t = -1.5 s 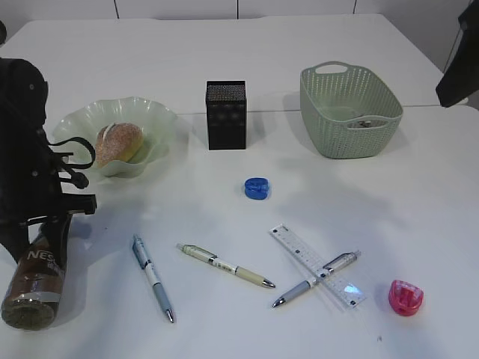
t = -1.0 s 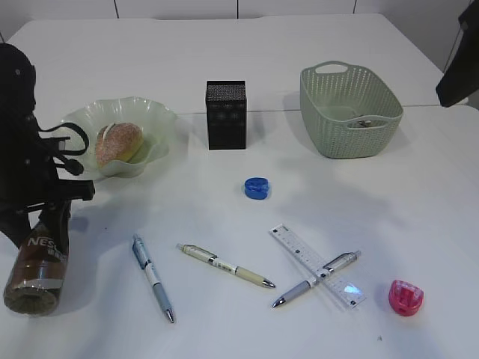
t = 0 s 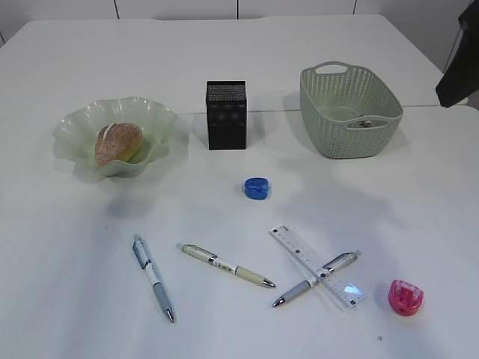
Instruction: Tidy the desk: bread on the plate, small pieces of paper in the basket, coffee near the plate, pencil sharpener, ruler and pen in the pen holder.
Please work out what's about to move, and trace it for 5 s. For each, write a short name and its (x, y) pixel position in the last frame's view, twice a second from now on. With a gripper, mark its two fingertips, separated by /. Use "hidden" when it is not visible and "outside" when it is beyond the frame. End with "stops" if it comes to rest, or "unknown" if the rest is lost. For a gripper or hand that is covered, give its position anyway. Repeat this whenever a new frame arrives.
brown Nescafe coffee bottle: hidden hidden (40, 117) (62, 118) (75, 136) (81, 156) (85, 165) (89, 172) stops
robot's left gripper: outside outside (32, 116)/(53, 119) (63, 114)/(82, 118) (75, 137)/(94, 139) (83, 159)/(102, 160) (87, 164)/(105, 167) (91, 173)/(111, 177) (87, 173)/(118, 179) (81, 156)/(113, 163) (65, 125)/(100, 133)
robot's right gripper: (442, 98)/outside (442, 98)/outside (444, 99)/outside (451, 100)/outside (456, 101)/outside stops

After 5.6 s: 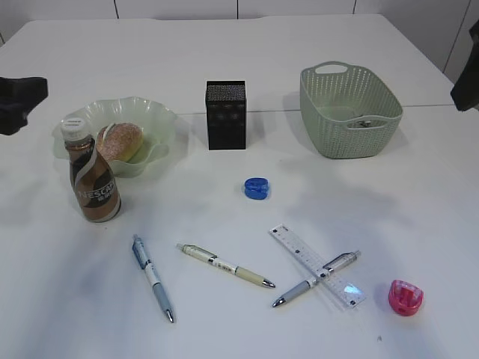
robot's left gripper: outside/(40, 93) outside outside stops
robot's right gripper: (458, 101)/outside (449, 101)/outside (450, 200)/outside (445, 234)/outside (417, 258)/(463, 259) (396, 276)/(440, 275) (394, 277)/(436, 276) (392, 288)/(434, 287) (390, 285)/(432, 283) (393, 306)/(434, 305) (390, 303)/(431, 302)

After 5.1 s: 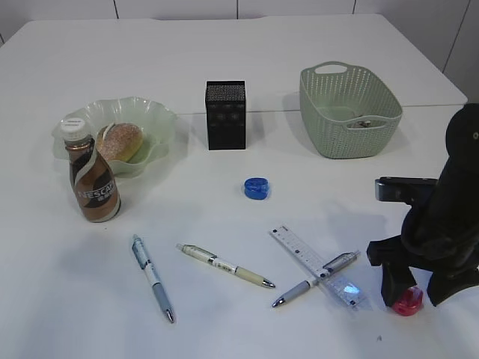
pink pencil sharpener: (406, 298) (406, 298) (406, 298) (407, 297) (408, 297) (408, 293) (375, 195) (350, 83) (305, 73) (268, 64) hidden
robot's right gripper: (390, 303)/(431, 301) (389, 302)/(430, 301) (390, 300)/(426, 299) (388, 307)/(425, 307) (391, 308)/(422, 308) (395, 304)/(426, 304) (358, 202)/(387, 204) (334, 90)/(361, 93) (304, 60)/(327, 61) (258, 66)/(278, 61) (232, 54)/(252, 52)

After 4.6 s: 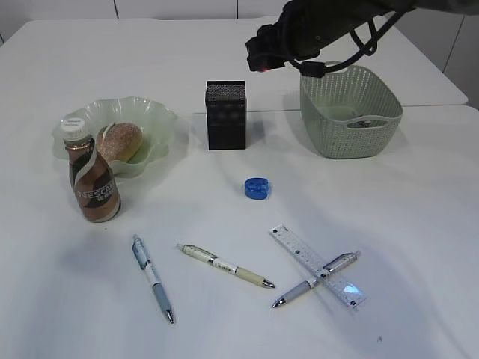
robot's right gripper: (253, 66)/(274, 60) (227, 53)/(247, 51) (219, 74)/(237, 73) (220, 84)/(238, 82) (220, 82)/(238, 80) (220, 86)/(239, 84) (218, 86)/(239, 85) (213, 96)/(234, 95) (233, 98)/(253, 91) (254, 88)/(279, 87) (265, 131)/(291, 131)

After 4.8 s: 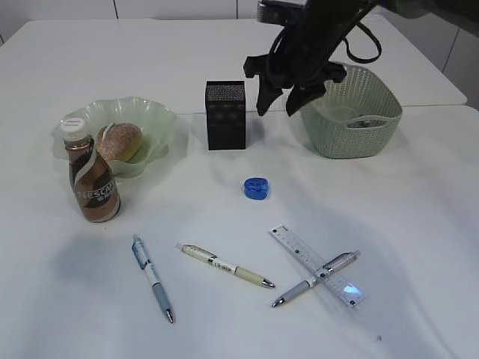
robot's right gripper: (259, 110)/(285, 110) (261, 161)/(287, 160) (259, 161)/(288, 160) (259, 162)/(288, 161) (246, 174)/(274, 175) (243, 184)/(270, 185) (241, 184)/(268, 186) (244, 186)/(271, 187) (244, 186)/(271, 186) (244, 188)/(270, 189) (245, 189)/(269, 190)

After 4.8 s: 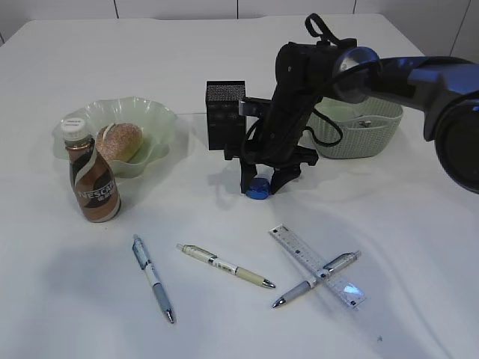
blue pencil sharpener: (257, 188) (257, 175) (257, 161) (257, 140) (246, 62) (235, 52) hidden hidden hidden hidden hidden
robot's right gripper: (244, 189)/(270, 189) (245, 189)/(268, 190) (245, 170)/(268, 170) (243, 144)/(266, 143) (234, 69)/(257, 65) (221, 50)/(244, 46) (218, 74)/(239, 70) (216, 91)/(236, 88) stops

